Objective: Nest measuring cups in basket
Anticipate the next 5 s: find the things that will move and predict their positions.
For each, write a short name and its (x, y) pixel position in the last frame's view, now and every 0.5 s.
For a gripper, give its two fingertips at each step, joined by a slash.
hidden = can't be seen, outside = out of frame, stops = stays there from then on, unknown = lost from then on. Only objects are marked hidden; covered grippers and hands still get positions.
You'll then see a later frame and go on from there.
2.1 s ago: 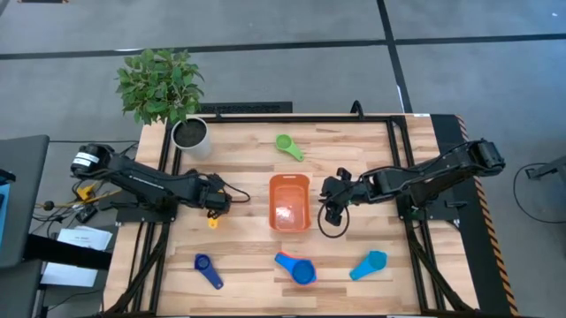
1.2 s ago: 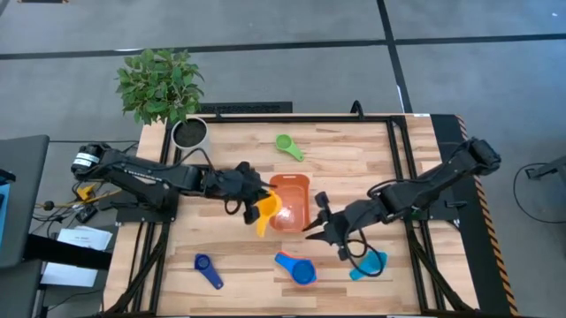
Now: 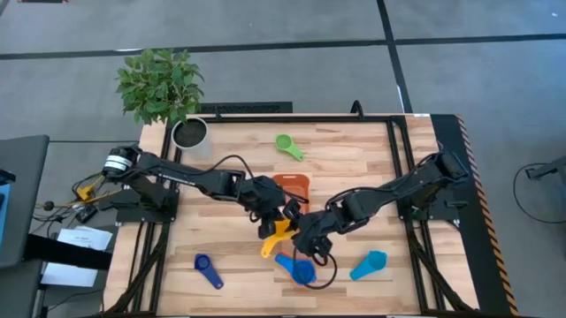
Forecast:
yellow measuring cup: (281, 233) (275, 238) (278, 231) (287, 214) (298, 195) (303, 184) (304, 180) (302, 180) (305, 186) (312, 190) (315, 201)
robot's left gripper: (285, 218)/(285, 218) (282, 227)/(282, 228) (284, 221)/(284, 221) (288, 201)/(288, 201) (298, 178)/(298, 178) (298, 168)/(298, 168) (297, 164)/(298, 164) (295, 172)/(296, 172) (294, 184)/(297, 192) (294, 185)/(296, 195) (300, 190)/(301, 200)
robot's right gripper: (292, 239)/(286, 231) (294, 243)/(289, 238) (305, 234)/(302, 229) (316, 213)/(316, 211) (317, 216)/(319, 209) (313, 206)/(317, 194) (312, 199)/(314, 194) (312, 202)/(312, 202) (323, 202)/(323, 202) (331, 209)/(331, 209) (335, 217)/(335, 217)

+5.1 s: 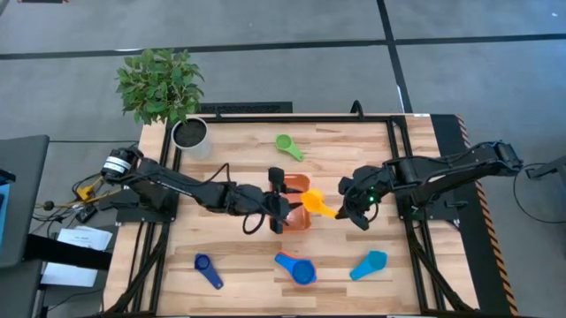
yellow measuring cup: (316, 203) (315, 209) (317, 208) (317, 209) (314, 205) (310, 189) (307, 180) (308, 179) (308, 177) (310, 179) (314, 189)
robot's left gripper: (303, 191)/(303, 201) (310, 196)/(309, 205) (309, 196)/(309, 196) (311, 198)/(311, 201) (312, 193)/(312, 193) (302, 176)/(302, 176) (294, 164)/(294, 164) (298, 167)/(298, 167) (297, 166)/(297, 166) (301, 173)/(302, 173) (301, 191)/(304, 196)
robot's right gripper: (335, 218)/(335, 218) (336, 224)/(336, 224) (337, 224)/(337, 223) (337, 224)/(337, 224) (334, 222)/(334, 221) (332, 194)/(333, 189) (339, 164)/(344, 158) (320, 185)/(323, 179) (316, 179)/(318, 174) stops

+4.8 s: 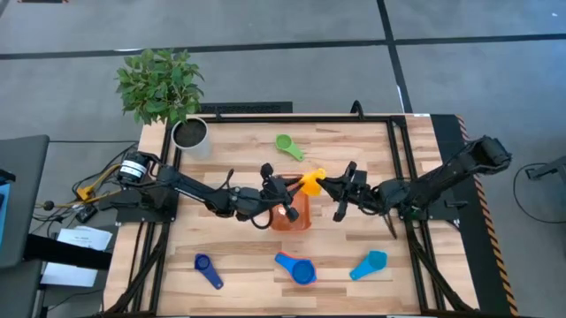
yellow measuring cup: (312, 183) (317, 198) (306, 245) (302, 275) (303, 273) (303, 272) (302, 271) (301, 270) stops
robot's left gripper: (302, 181)/(304, 185) (288, 200)/(291, 205) (266, 208)/(269, 213) (263, 215)/(267, 221) (262, 213)/(265, 219) stops
robot's right gripper: (317, 176)/(317, 176) (315, 192)/(315, 192) (299, 240)/(299, 240) (293, 272)/(292, 271) (293, 271)/(292, 270) (293, 269)/(293, 268) (293, 269)/(291, 265) (288, 256)/(285, 252) (283, 246)/(282, 244) (288, 244)/(287, 241) (291, 269)/(290, 267)

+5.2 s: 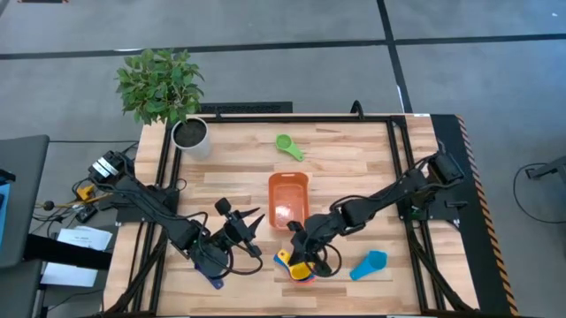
yellow measuring cup: (296, 267) (298, 268) (300, 267) (299, 267) (299, 267) (300, 269) (302, 273) (306, 276) (304, 272) stops
robot's right gripper: (290, 267)/(288, 265) (293, 269)/(292, 266) (308, 250)/(307, 246) (311, 273)/(310, 257) (303, 268)/(304, 256) (305, 264)/(305, 263) (306, 264)/(306, 263) (309, 269)/(308, 268) (308, 268)/(308, 267) (305, 268)/(305, 265) (306, 267)/(305, 261)

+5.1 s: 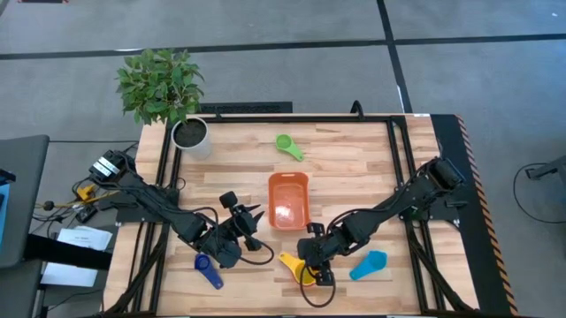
green measuring cup: (287, 146) (287, 146) (287, 146) (288, 145) (288, 140) (290, 138) (296, 148) (301, 153) stops
robot's left gripper: (263, 206)/(265, 211) (264, 202)/(266, 208) (267, 167)/(269, 173) (283, 133)/(284, 138) (286, 132)/(287, 136) (281, 137)/(281, 139) (277, 138)/(277, 138) (291, 136)/(291, 137) (290, 144)/(292, 150) stops
robot's right gripper: (307, 268)/(306, 259) (312, 250)/(310, 241) (310, 185)/(312, 177) (299, 176)/(301, 170) (300, 176)/(302, 171) (301, 178)/(303, 173) (301, 179)/(303, 174) (300, 183)/(302, 178) (300, 188)/(302, 183) (312, 163)/(316, 159) (307, 159)/(314, 157)

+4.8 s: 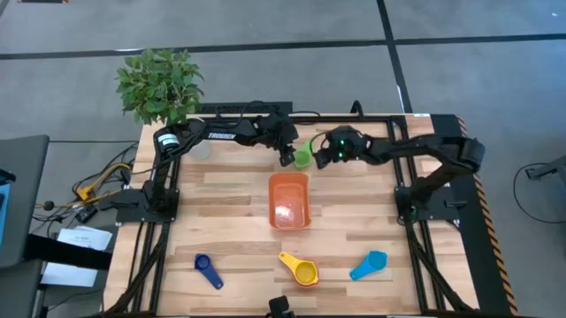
green measuring cup: (303, 156) (302, 156) (304, 159) (313, 169) (313, 212) (302, 256) (302, 272) stops
robot's left gripper: (293, 143)/(295, 150) (292, 143)/(294, 150) (284, 146)/(286, 153) (269, 139)/(272, 147) (258, 179)/(261, 188) (252, 192)/(256, 201) (249, 194)/(254, 204) (248, 194)/(253, 203) (248, 194)/(252, 203) (244, 193)/(249, 202) (244, 186)/(250, 195)
robot's right gripper: (312, 155)/(317, 153) (301, 164)/(308, 161) (307, 162)/(308, 161) (321, 168)/(321, 168) (317, 212)/(317, 211) (310, 255)/(310, 255) (309, 268)/(309, 267) (312, 267)/(312, 264) (315, 265)/(314, 258) (351, 261)/(349, 254) (374, 263)/(370, 256)

